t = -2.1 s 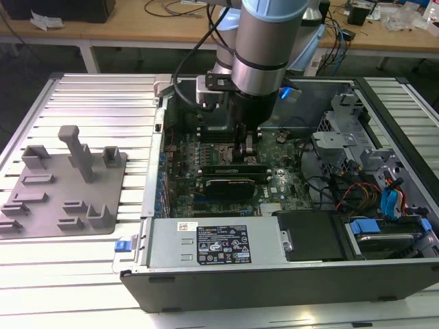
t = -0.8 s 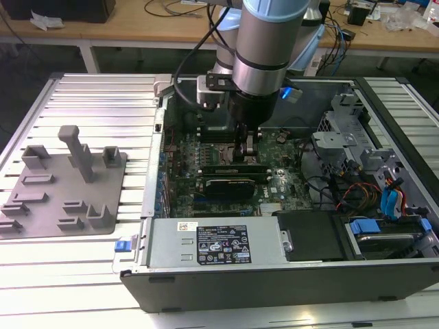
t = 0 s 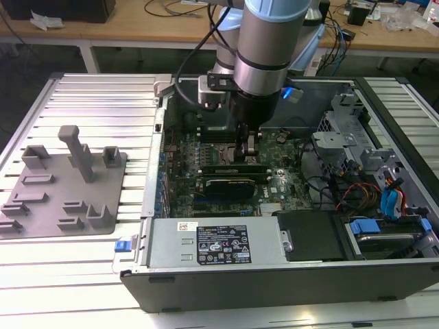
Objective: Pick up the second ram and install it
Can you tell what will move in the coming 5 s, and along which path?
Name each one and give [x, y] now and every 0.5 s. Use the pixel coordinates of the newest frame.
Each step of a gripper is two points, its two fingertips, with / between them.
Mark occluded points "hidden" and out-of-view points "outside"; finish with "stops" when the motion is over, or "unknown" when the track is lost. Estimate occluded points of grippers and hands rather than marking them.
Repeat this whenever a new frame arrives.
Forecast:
gripper: [236, 168]/[236, 168] [242, 168]/[242, 168] [249, 168]/[249, 168] [255, 168]/[255, 168] [259, 168]/[259, 168] [259, 171]/[259, 171] [260, 173]/[260, 173] stops

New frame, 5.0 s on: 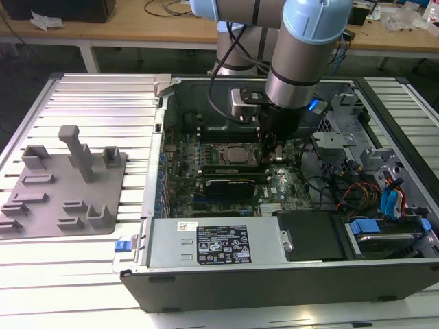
gripper: [259, 175]/[259, 175] [260, 171]/[260, 171] [261, 169]/[261, 169] [254, 169]/[254, 169] [241, 169]/[241, 169] [234, 170]/[234, 170] [226, 170]/[226, 170] [223, 171]/[223, 171] [221, 173]/[221, 173] stops

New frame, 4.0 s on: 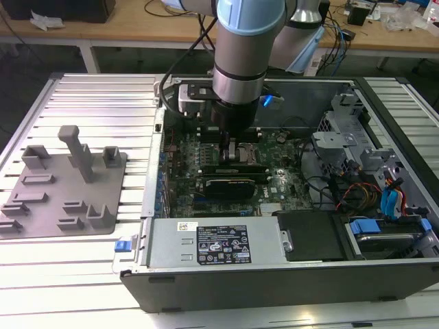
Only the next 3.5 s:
gripper: [221, 173]/[221, 173] [221, 174]/[221, 174] [221, 175]/[221, 175] [221, 176]/[221, 176] [221, 175]/[221, 175] [221, 169]/[221, 169] [232, 169]/[232, 169] [236, 169]/[236, 169]

